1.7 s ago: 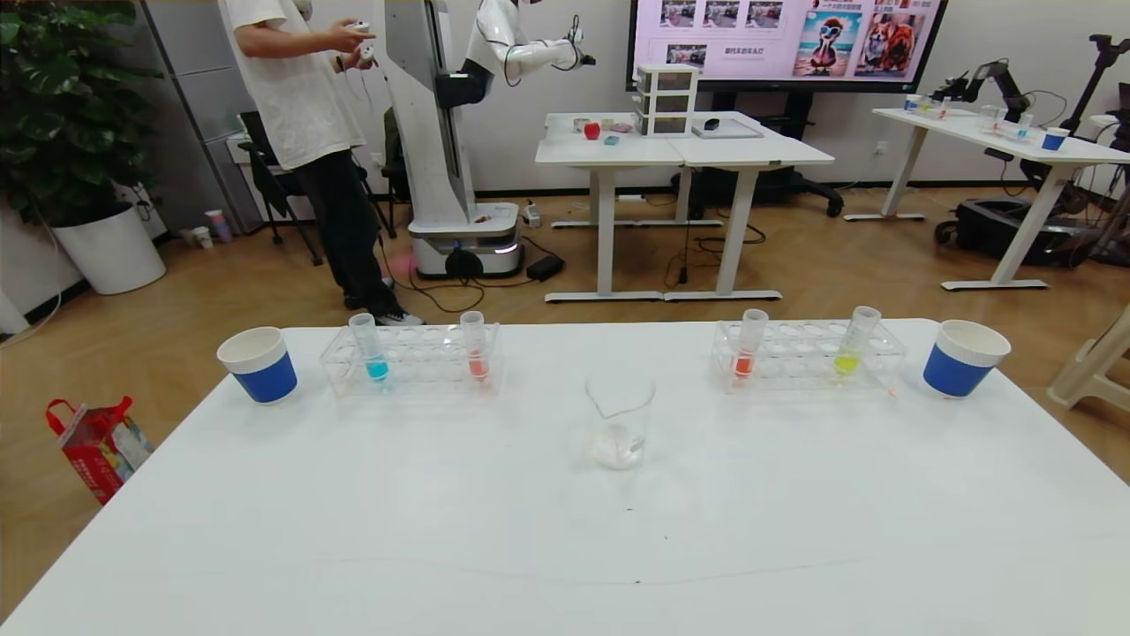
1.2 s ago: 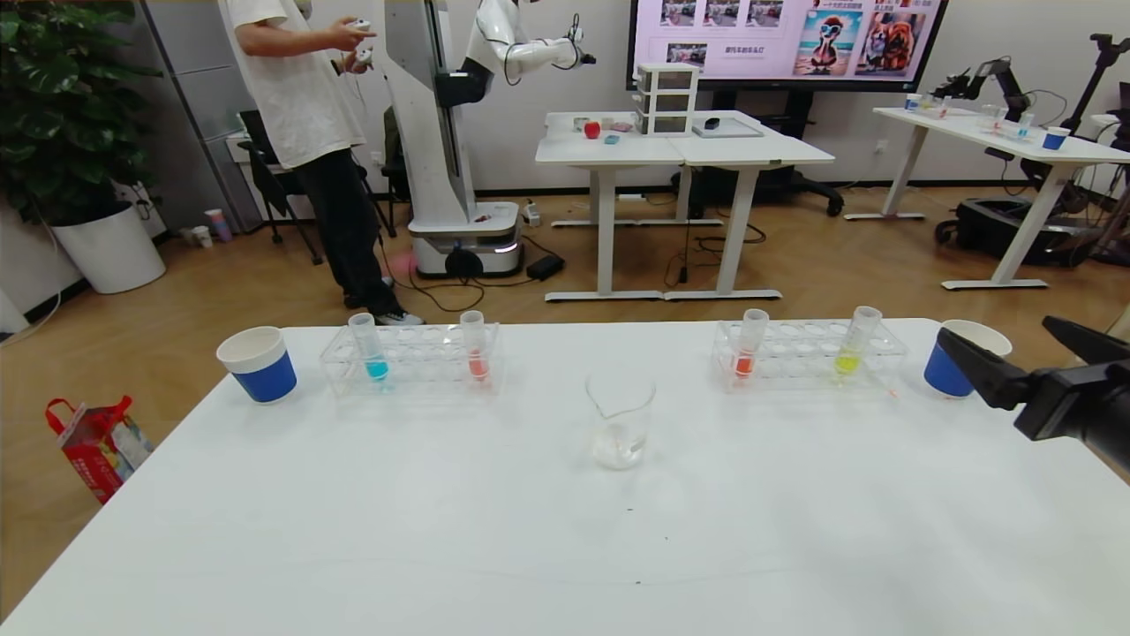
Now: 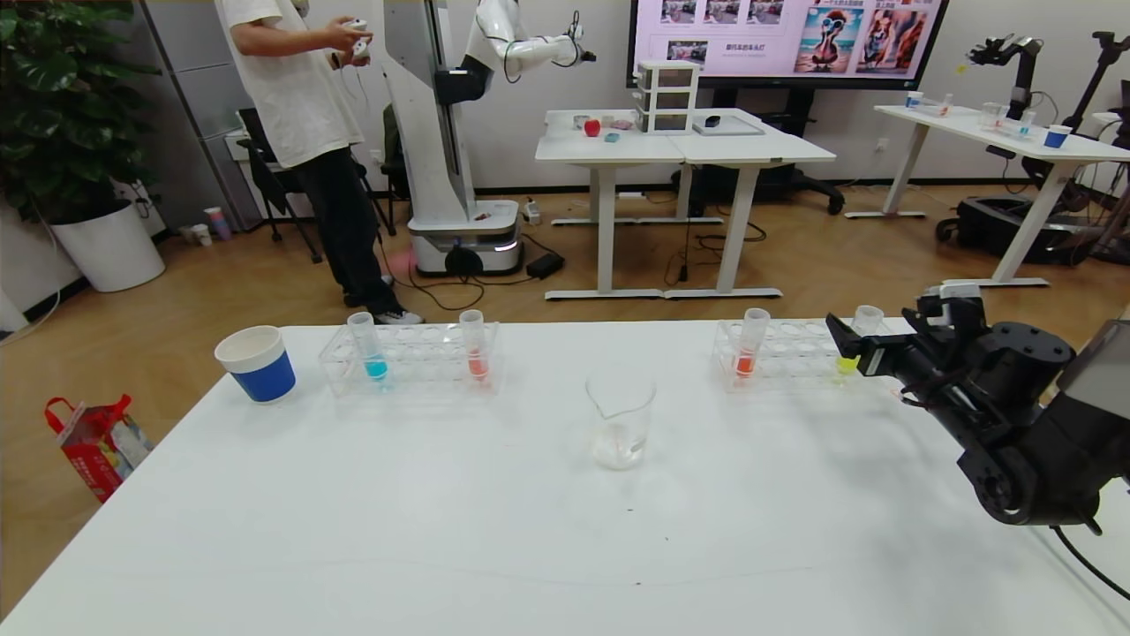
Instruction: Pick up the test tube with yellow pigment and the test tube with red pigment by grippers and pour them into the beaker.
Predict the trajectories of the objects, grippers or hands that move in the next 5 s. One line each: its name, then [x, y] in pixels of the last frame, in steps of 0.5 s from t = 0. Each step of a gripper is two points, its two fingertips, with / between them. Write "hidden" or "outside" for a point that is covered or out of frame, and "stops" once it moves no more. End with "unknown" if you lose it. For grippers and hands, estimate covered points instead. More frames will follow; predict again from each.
test tube with yellow pigment: [856, 343] [858, 341] [859, 340] [871, 318] [877, 282] [817, 254] [733, 260] [685, 285] [673, 299] [662, 312] [648, 323]
robot's right gripper: [837, 310]/[906, 308] [833, 305]/[888, 304] [846, 305]/[864, 305] [857, 283]/[876, 282] [872, 244]/[891, 242] [802, 204]/[822, 198] [690, 230]/[706, 215] [637, 262]/[650, 242] [623, 295]/[632, 273] [618, 310]/[625, 288] [607, 331]/[611, 310]

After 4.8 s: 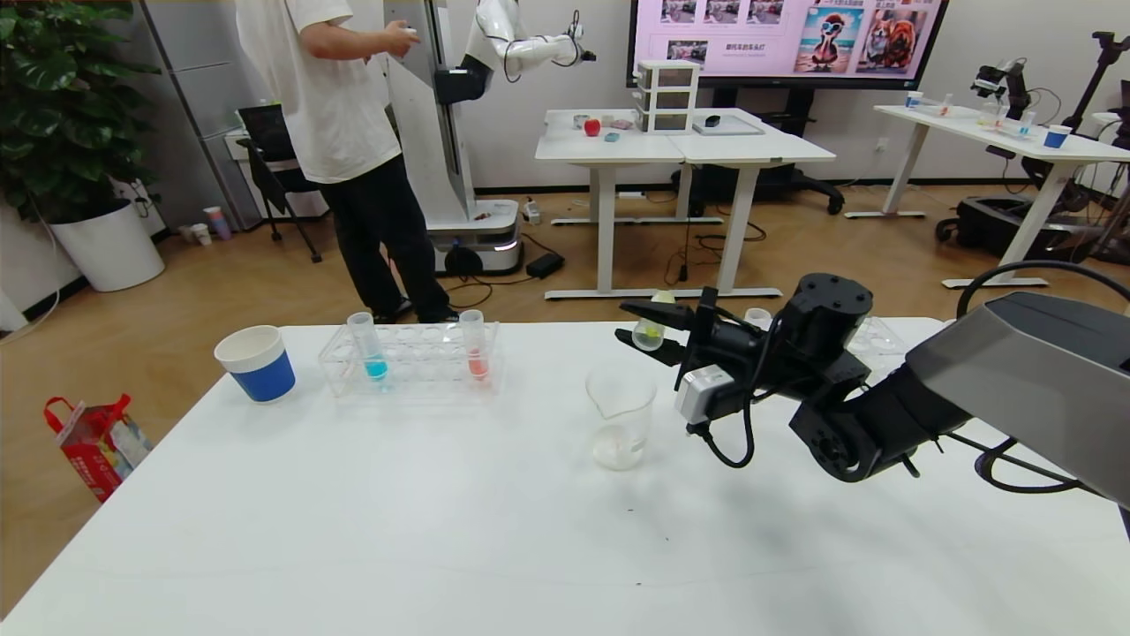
test tube with yellow pigment: [655, 320] [639, 328] [639, 329] [640, 324] [642, 319] [650, 313] [681, 287] [724, 284] [796, 284] [952, 273] [996, 277]
robot's right gripper: [616, 323]/[621, 302] [599, 332]/[602, 312] [601, 333]/[604, 314] [601, 329]/[604, 311] [604, 325]/[605, 309] [606, 327]/[609, 309] [644, 250]/[661, 229] [689, 253]/[710, 246] [761, 251]/[782, 247] [939, 227]/[962, 226] [990, 233]/[1013, 233]

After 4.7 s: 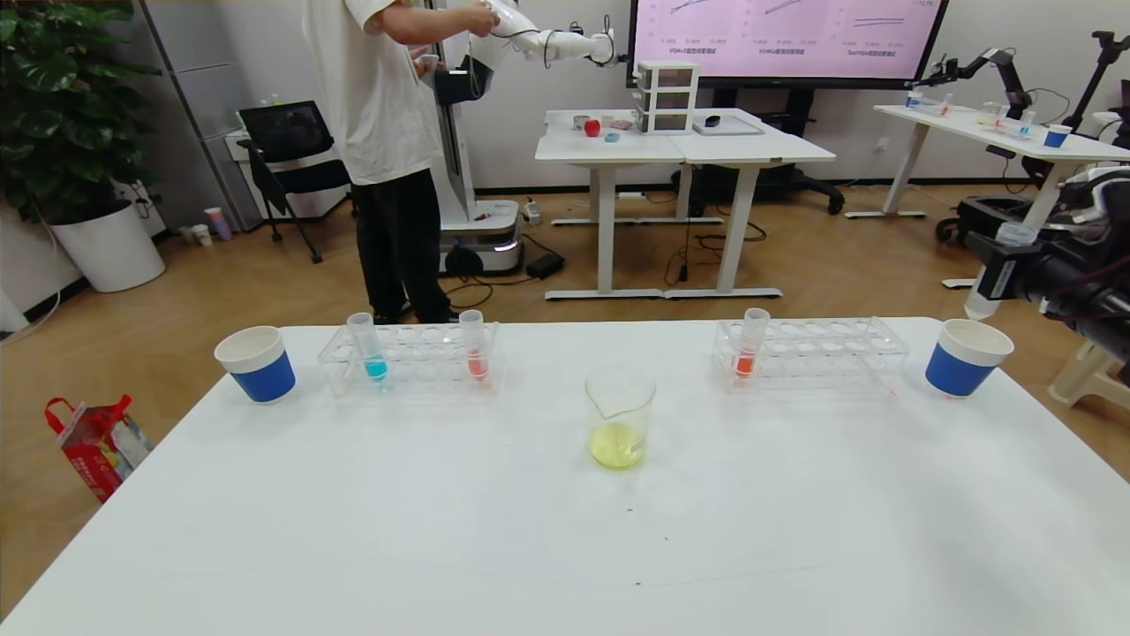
test tube with yellow pigment: [998, 272] [995, 279] [988, 301] [983, 315] [977, 332] [972, 349] stops
robot's right gripper: [975, 230]/[999, 229] [982, 238]/[1005, 238] [973, 262]/[994, 262] [969, 278]/[990, 279] [939, 279]/[1016, 281] [918, 245]/[996, 244] [881, 181]/[965, 178] [1075, 53]/outside outside outside outside

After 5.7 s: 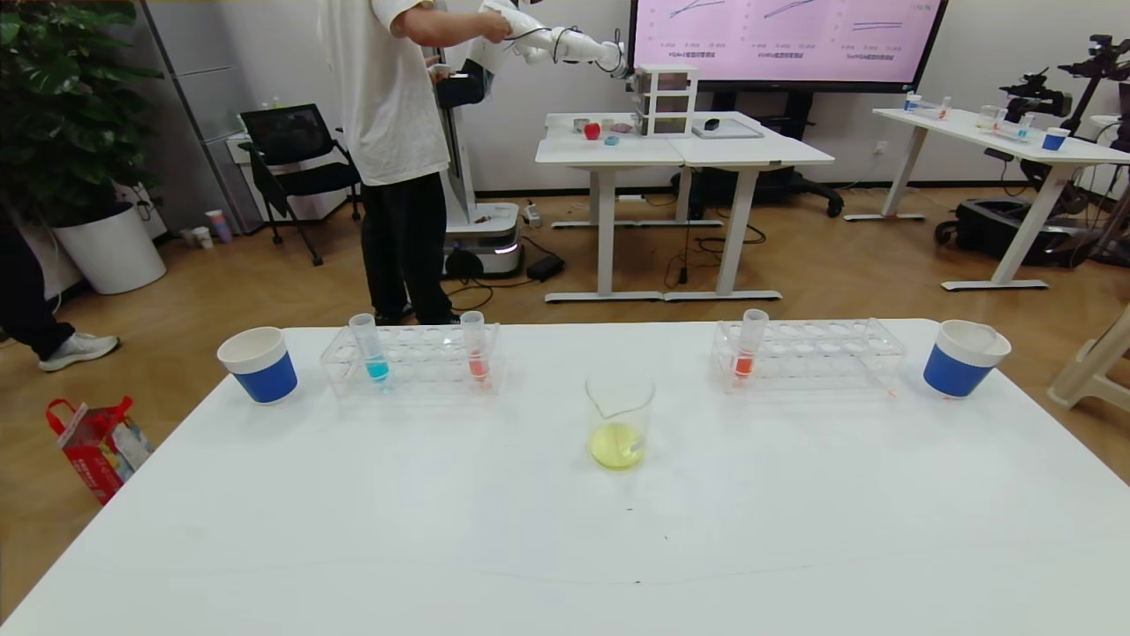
robot's left gripper: outside outside outside outside/[131, 432] [190, 353]/[294, 353] [268, 372]/[356, 370] [364, 363]/[445, 364] [407, 349]/[483, 350] [435, 326]/[505, 328] [440, 324]/[508, 325] [445, 322]/[494, 322]

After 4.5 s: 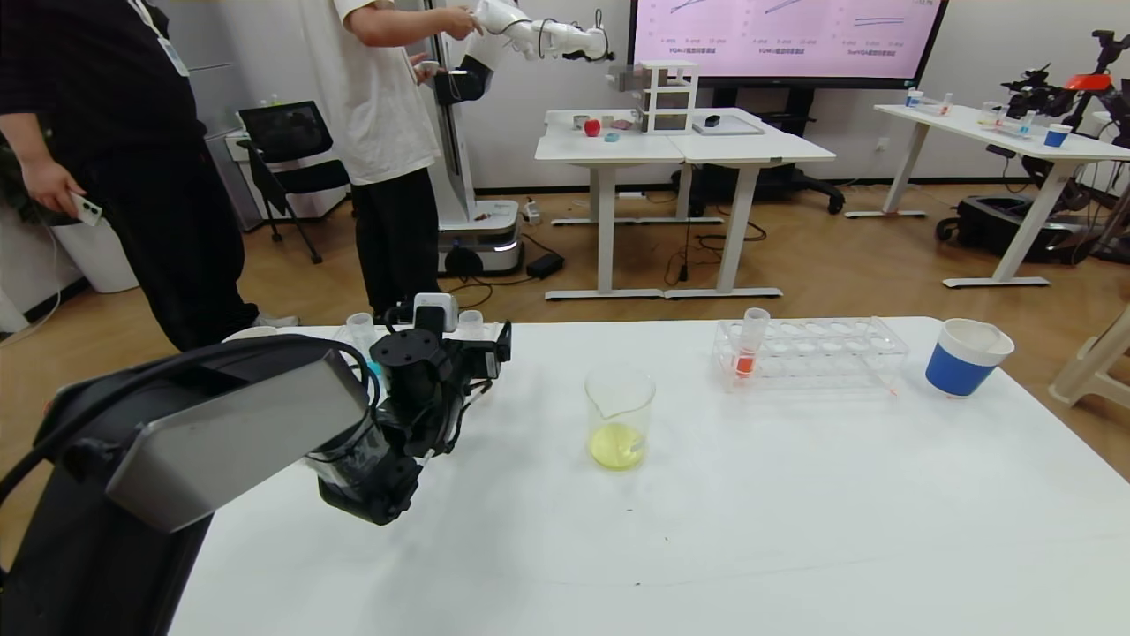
test tube with red pigment: [475, 348] [475, 348] [471, 348] [461, 317] [471, 289] [519, 282] [560, 300] [575, 318] [591, 329] stops
robot's left gripper: [439, 323]/[507, 324] [450, 322]/[491, 322] [461, 321]/[479, 321] [456, 294]/[475, 294] [461, 256]/[481, 260] [535, 244]/[555, 257] [589, 264]/[607, 282] [612, 290]/[623, 313] [624, 314]/[630, 336] stops

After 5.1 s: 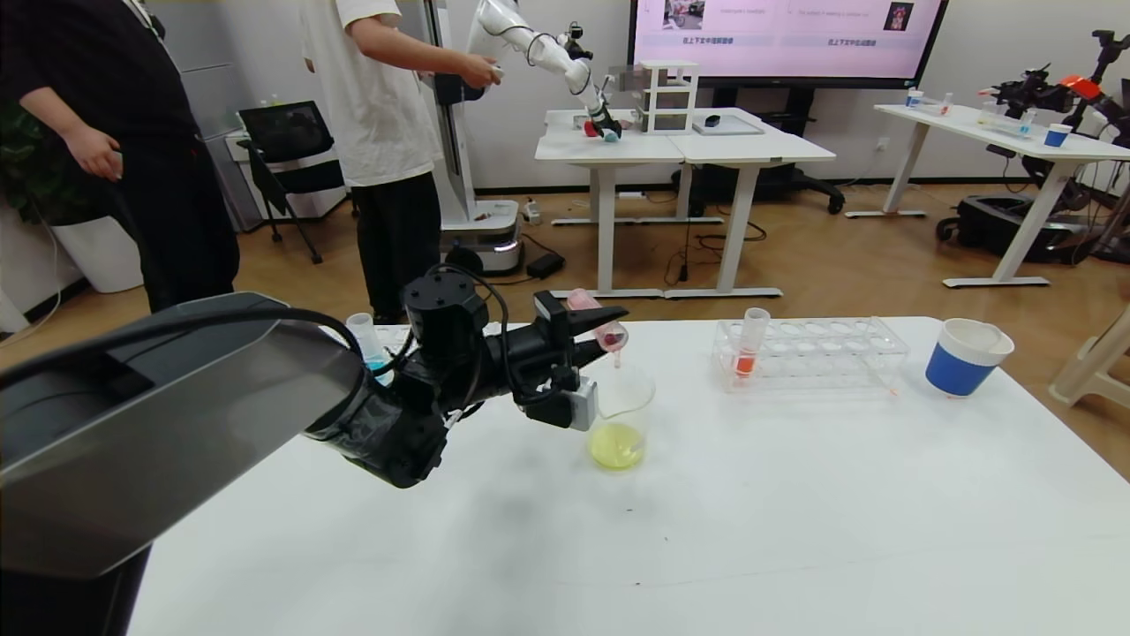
test tube with red pigment: [595, 320] [593, 320] [593, 320] [592, 320] [566, 310] [517, 291] [438, 278] [342, 268] [264, 266] [236, 283] [248, 318]
robot's left gripper: [629, 315]/[629, 335] [625, 318]/[625, 336] [623, 317]/[621, 334] [625, 322]/[621, 338] [616, 301]/[617, 320] [527, 242]/[546, 254] [466, 248]/[489, 248] [389, 236]/[411, 235] [234, 236]/[259, 233] [220, 255]/[242, 252] [232, 297]/[253, 293]

